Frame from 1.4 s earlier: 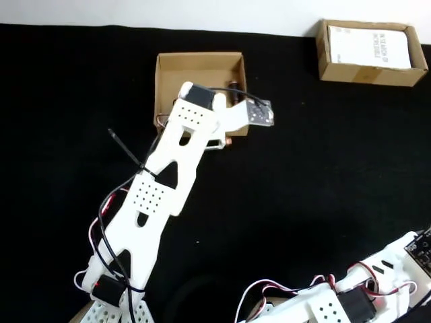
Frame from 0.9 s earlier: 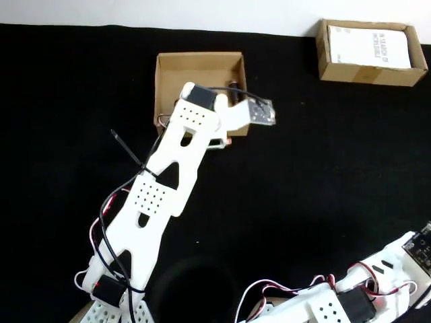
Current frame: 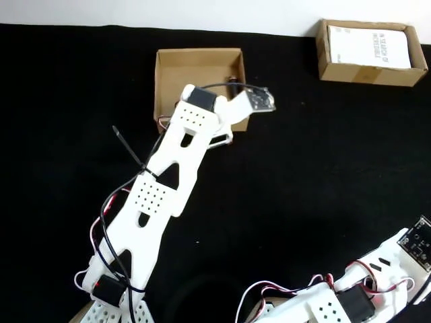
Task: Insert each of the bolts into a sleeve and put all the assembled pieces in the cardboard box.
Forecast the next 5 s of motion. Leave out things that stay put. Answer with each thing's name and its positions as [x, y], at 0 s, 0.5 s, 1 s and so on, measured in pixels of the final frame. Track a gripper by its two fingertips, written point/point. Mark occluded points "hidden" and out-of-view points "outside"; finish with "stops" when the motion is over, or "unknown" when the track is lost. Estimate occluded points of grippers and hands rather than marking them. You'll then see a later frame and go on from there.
copper bolt: hidden hidden hidden hidden hidden hidden [210, 115] [231, 101] [255, 109] [262, 122] [263, 141]
black sleeve: hidden hidden hidden [363, 204] [341, 189] [306, 176] [269, 169] [256, 165] [256, 164] hidden [265, 160]
left gripper: [207, 141]/[205, 133] [207, 140]/[205, 133] [202, 125]/[197, 119] [189, 88]/[181, 83] [173, 106]/[163, 100] [184, 125]/[173, 118] [220, 116]/[208, 108] [241, 108]/[227, 101] [264, 115]/[251, 108] [270, 127]/[258, 122] [271, 150]/[252, 143]
right gripper: outside outside [424, 214]/[430, 219] [368, 197]/[382, 203] [332, 180]/[350, 184] [296, 169]/[315, 170] [258, 165]/[278, 163] [245, 161]/[264, 158] [245, 161]/[264, 157] [248, 159]/[266, 155] [255, 154]/[273, 151]

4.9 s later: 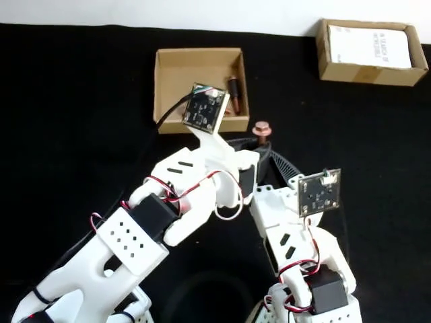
copper bolt: [261, 137] [271, 153] [307, 116] hidden hidden hidden hidden hidden [210, 104] stops
black sleeve: [263, 160] [271, 159] [307, 122] hidden hidden hidden hidden hidden [211, 106] stops
left gripper: [270, 143]/[257, 139] [277, 174]/[229, 159] [160, 153]/[143, 145] [109, 153]/[97, 148] [57, 152]/[51, 151] [59, 152]/[54, 152] [78, 163]/[73, 163] [95, 177]/[90, 177] [125, 201]/[120, 200] [125, 212]/[120, 211] [126, 223]/[120, 222]
right gripper: [254, 155]/[271, 151] [261, 151]/[281, 149] [296, 112]/[316, 117] [259, 105]/[274, 105] [223, 98]/[233, 93] [207, 107]/[216, 100] [206, 108]/[218, 99] [228, 83]/[245, 75] [276, 24]/[303, 26] [276, 80]/[296, 81] [276, 136]/[290, 136]

